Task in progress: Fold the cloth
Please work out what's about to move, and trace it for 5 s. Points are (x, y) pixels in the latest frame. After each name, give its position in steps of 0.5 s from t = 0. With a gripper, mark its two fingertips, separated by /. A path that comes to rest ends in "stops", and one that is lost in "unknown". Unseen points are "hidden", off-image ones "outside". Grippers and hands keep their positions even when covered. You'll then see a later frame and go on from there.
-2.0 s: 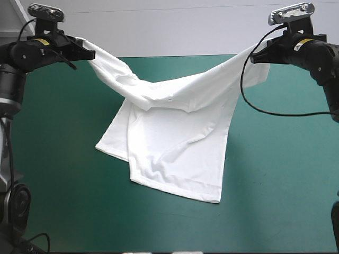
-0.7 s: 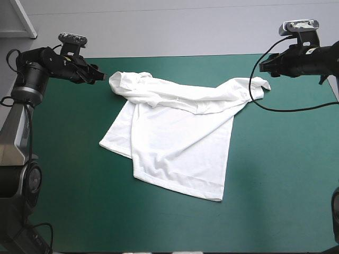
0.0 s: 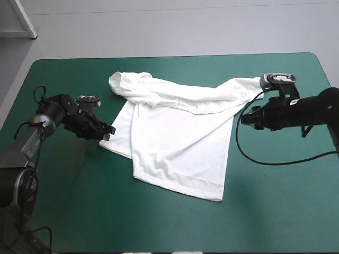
white T-shirt: (179, 129) (179, 129) (179, 129) (179, 129) (179, 129) (179, 129) (177, 119) (173, 98) (168, 71) (177, 84) (173, 83)
left gripper: (101, 129)/(108, 141) (103, 136)/(107, 143) (105, 142)/(107, 144) (105, 142)/(107, 144) (105, 142)/(107, 144) (105, 142)/(107, 143) (107, 124)/(109, 126) (78, 75)/(80, 77) (33, 10)/(36, 12) outside outside
right gripper: (249, 122)/(258, 107) (245, 136)/(252, 121) (236, 152)/(242, 137) (211, 180)/(216, 165) (213, 198)/(217, 186) (211, 191)/(213, 188) (216, 151)/(218, 148) outside outside outside outside

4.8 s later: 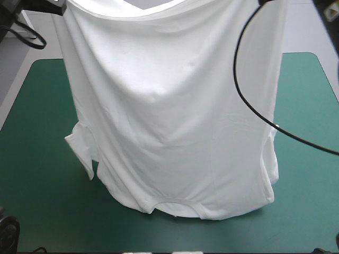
white T-shirt: (176, 101) (171, 62) (174, 13) (174, 47) (179, 69) (181, 91) (181, 104) (181, 117) (181, 128) (180, 133) (180, 134)
left gripper: outside outside outside (99, 26)/(101, 27) (98, 60)/(101, 61) (100, 104)/(103, 105) (96, 131)/(99, 132) (92, 158)/(94, 159) (88, 179)/(91, 180) (86, 188)/(90, 189) (91, 160)/(98, 162)
right gripper: outside outside outside (256, 23)/(259, 21) (261, 67)/(263, 65) (260, 112)/(263, 110) (264, 138)/(267, 136) (269, 164)/(271, 163) (271, 185)/(274, 183) (268, 192)/(274, 188) (265, 170)/(274, 165)

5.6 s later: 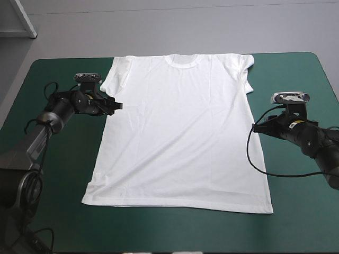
white T-shirt: (180, 134) (180, 134) (180, 134) (180, 134) (180, 134) (180, 133) (185, 124) (193, 117) (191, 119) stops
left gripper: (103, 102)/(115, 103) (113, 107)/(117, 108) (114, 108)/(117, 108) (114, 108)/(117, 108) (114, 108)/(117, 108) (113, 102)/(115, 102) (101, 74)/(104, 75) (93, 55)/(97, 57) (106, 74)/(113, 79) (119, 92)/(130, 101) (127, 103)/(137, 110)
right gripper: (260, 126)/(272, 117) (259, 126)/(271, 117) (252, 118)/(264, 109) (243, 115)/(250, 103) (241, 115)/(245, 106) (244, 103)/(246, 101) (247, 73)/(250, 71) (251, 52)/(254, 51) (249, 58)/(252, 57) (247, 64)/(250, 62) (247, 65)/(250, 62)

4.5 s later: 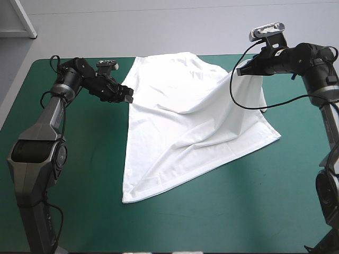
white T-shirt: (190, 121) (190, 121) (190, 121) (189, 114) (187, 96) (183, 79) (171, 75) (176, 83) (175, 58) (181, 82) (182, 111)
left gripper: (119, 93)/(131, 102) (127, 103)/(137, 110) (133, 108)/(136, 110) (127, 95)/(129, 97) (109, 60)/(111, 62) (88, 26)/(91, 27) (60, 3)/(63, 5) (81, 13)/(84, 14) (94, 17)/(97, 18) (108, 71)/(110, 73) (102, 121)/(104, 122)
right gripper: (247, 65)/(250, 62) (247, 65)/(250, 62) (247, 65)/(250, 62) (250, 58)/(253, 56) (258, 40)/(260, 38) (265, 23)/(268, 20) (268, 15)/(271, 12) (257, 20)/(259, 17) (251, 19)/(253, 17) (249, 75)/(251, 73) (255, 128)/(257, 126)

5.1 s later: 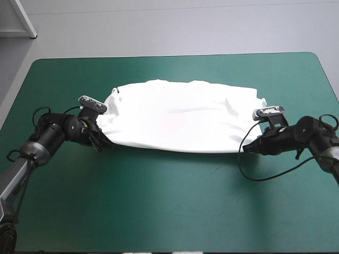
white T-shirt: (182, 117) (181, 135) (181, 142) stops
left gripper: (99, 132)/(101, 133) (96, 157)/(100, 160) (92, 146)/(101, 148) (84, 113)/(99, 113) (83, 118)/(94, 121) (91, 129)/(98, 138) (99, 136)/(103, 147) (109, 139)/(112, 147) (118, 142)/(121, 146) (113, 148)/(119, 150) (100, 156)/(111, 156)
right gripper: (257, 140)/(260, 138) (258, 167)/(261, 164) (261, 152)/(268, 145) (267, 111)/(278, 100) (266, 105)/(277, 94) (263, 105)/(273, 94) (261, 106)/(270, 94) (261, 106)/(270, 94) (261, 107)/(270, 95) (261, 117)/(270, 105) (261, 133)/(270, 121)

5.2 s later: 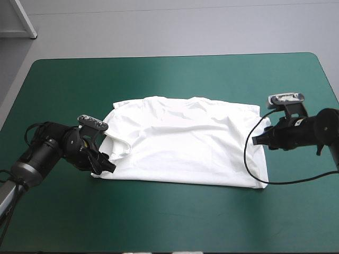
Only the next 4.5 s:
white T-shirt: (182, 142) (182, 142) (182, 142) (182, 142) (182, 142) (183, 143) (183, 144) (185, 137) (186, 132) (186, 130)
left gripper: (94, 160)/(108, 159) (97, 171)/(109, 170) (106, 174)/(109, 175) (106, 174)/(109, 175) (106, 174)/(109, 175) (102, 166)/(105, 167) (96, 154)/(99, 155) (104, 124)/(106, 126) (113, 109)/(115, 110) (117, 107)/(120, 108)
right gripper: (261, 140)/(270, 128) (259, 158)/(268, 146) (259, 166)/(268, 153) (257, 180)/(263, 167) (258, 183)/(261, 176) (263, 174)/(265, 172) (268, 163)/(270, 161) (265, 135)/(268, 133) (262, 116)/(265, 114) (261, 111)/(264, 109)

